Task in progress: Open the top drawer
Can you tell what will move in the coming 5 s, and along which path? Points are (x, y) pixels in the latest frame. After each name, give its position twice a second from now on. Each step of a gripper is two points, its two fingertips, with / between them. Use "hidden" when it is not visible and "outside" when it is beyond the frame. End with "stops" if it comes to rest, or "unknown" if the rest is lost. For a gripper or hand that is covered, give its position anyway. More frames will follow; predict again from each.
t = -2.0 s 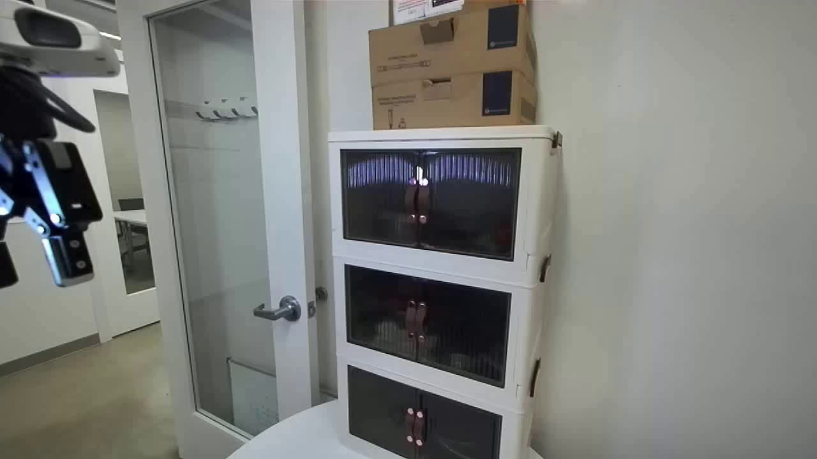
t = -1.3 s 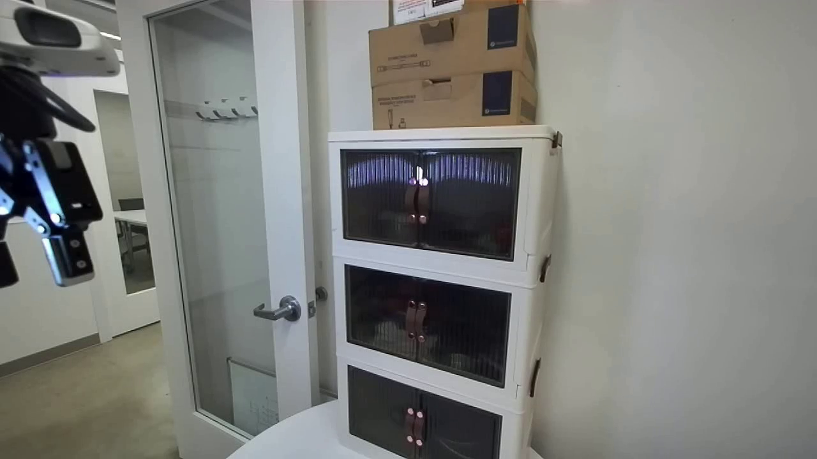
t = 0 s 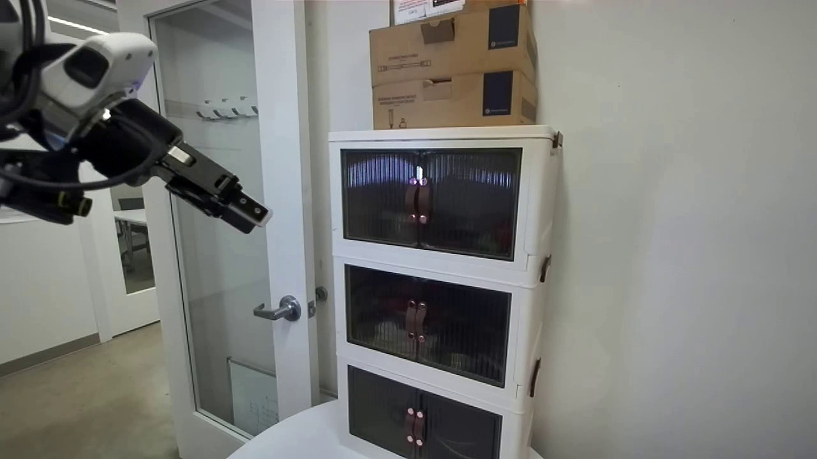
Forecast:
gripper: (267, 218)/(252, 226) (308, 154)/(302, 164) (281, 114)/(284, 123) (284, 156)/(290, 153) (281, 166)/(290, 162) (282, 165)/(292, 162) (282, 163)/(290, 158) (295, 163)/(302, 154) (345, 182)/(348, 172) (375, 202)/(371, 189) (403, 217)/(396, 202)

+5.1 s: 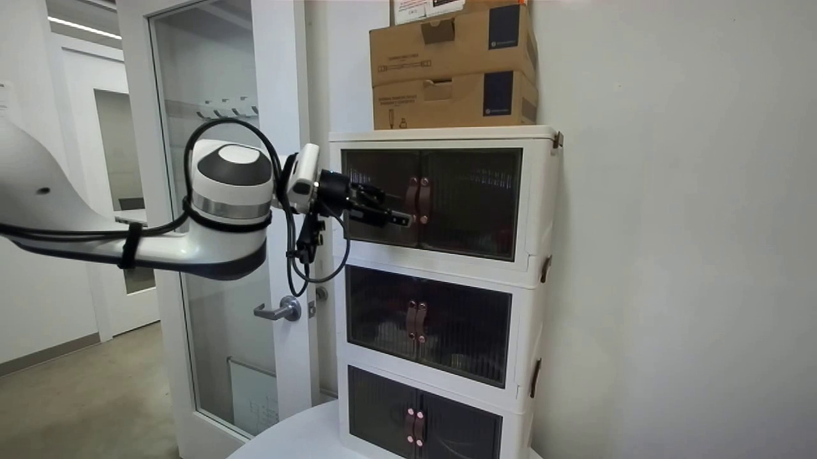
ribbed tinted cabinet door with brown handle: (379, 196) (379, 196) (379, 196) (379, 196) (379, 196) (380, 197) (378, 198) (368, 198) (352, 200) (334, 199) (327, 199)
gripper: (406, 219)/(399, 203) (406, 216)/(396, 201) (418, 207)/(406, 193) (423, 207)/(409, 195) (421, 212)/(407, 203) (426, 208)/(411, 200) (420, 211)/(409, 202) (397, 215)/(391, 205) (355, 208)/(345, 196) (329, 199)/(317, 184) (290, 186)/(278, 169)

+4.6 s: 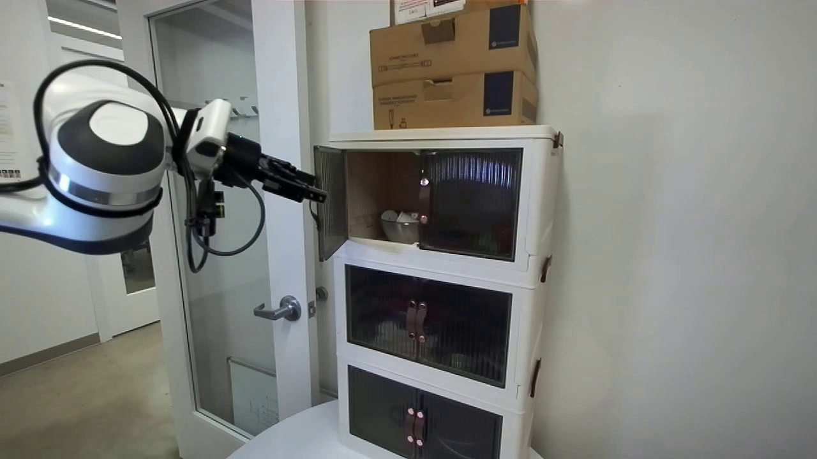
gripper: (325, 197)/(312, 182) (281, 185)/(270, 170) (240, 195)/(234, 190) (226, 199)/(216, 196) (218, 208)/(204, 206) (219, 219)/(189, 213) (246, 195)/(201, 187) (252, 194)/(196, 173) (248, 197)/(195, 175) (262, 194)/(221, 178) (261, 193)/(221, 177)

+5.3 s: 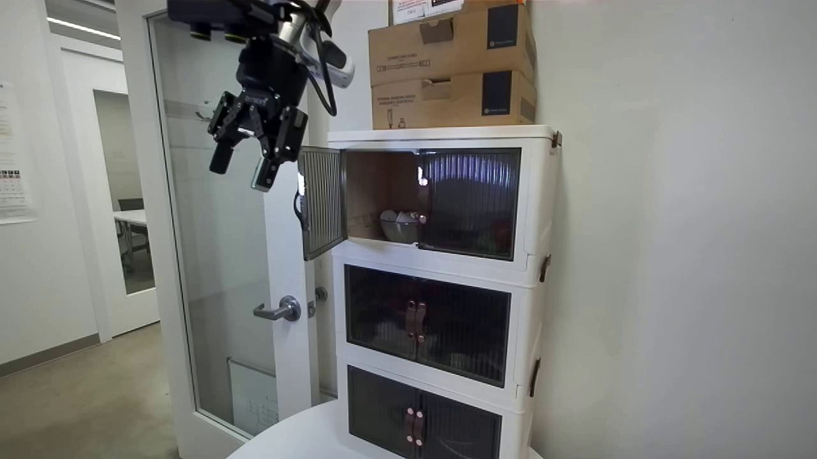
gripper: (261, 192)/(221, 177) (261, 192)/(221, 177) (261, 192)/(221, 177) (261, 192)/(221, 177) (261, 192)/(221, 177) (261, 192)/(221, 177) (261, 192)/(222, 177) (303, 186)/(246, 176) (393, 171)/(330, 168) (430, 190)/(378, 183) (419, 199)/(374, 193)

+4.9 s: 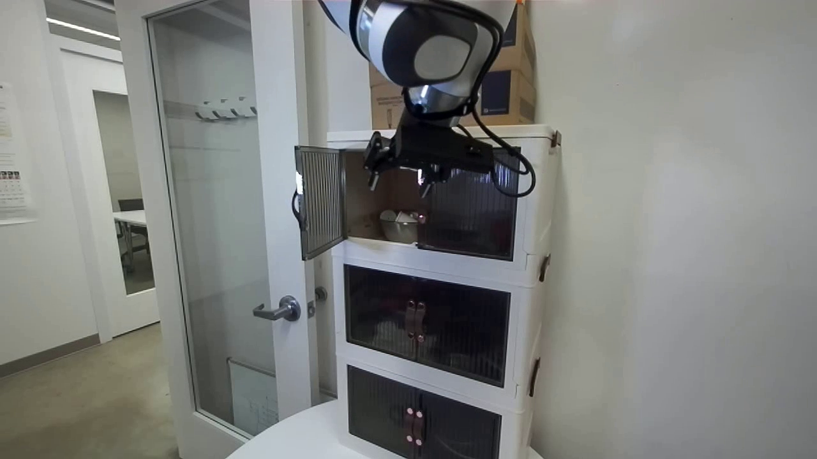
gripper: (420, 197)/(375, 190) (424, 215)/(380, 209) (431, 207)/(389, 200) (426, 199)/(384, 191) (423, 200)/(381, 191) (414, 200)/(373, 191) (411, 204)/(369, 193) (367, 224)/(327, 209) (395, 253)/(354, 238) (414, 264)/(372, 248) (421, 226)/(377, 211)

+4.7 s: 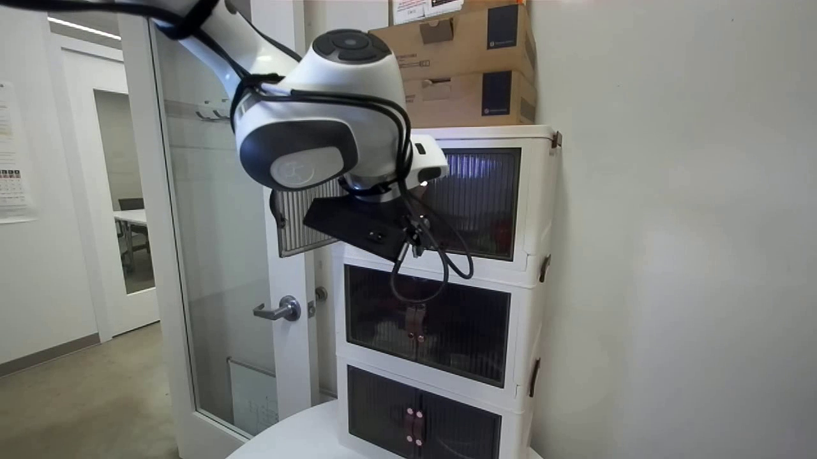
ribbed tinted cabinet door with brown handle: (468, 203) (468, 203) (468, 203) (468, 202) (467, 202) (466, 201) (462, 202) (453, 203) (450, 205) (455, 208) (460, 209)
gripper: (416, 254)/(373, 238) (425, 213)/(380, 200) (427, 192)/(383, 180) (432, 200)/(391, 189) (429, 202)/(390, 188) (419, 202)/(382, 183) (410, 201)/(372, 182) (398, 204)/(357, 185) (391, 209)/(347, 188) (411, 214)/(361, 191) (436, 210)/(388, 189)

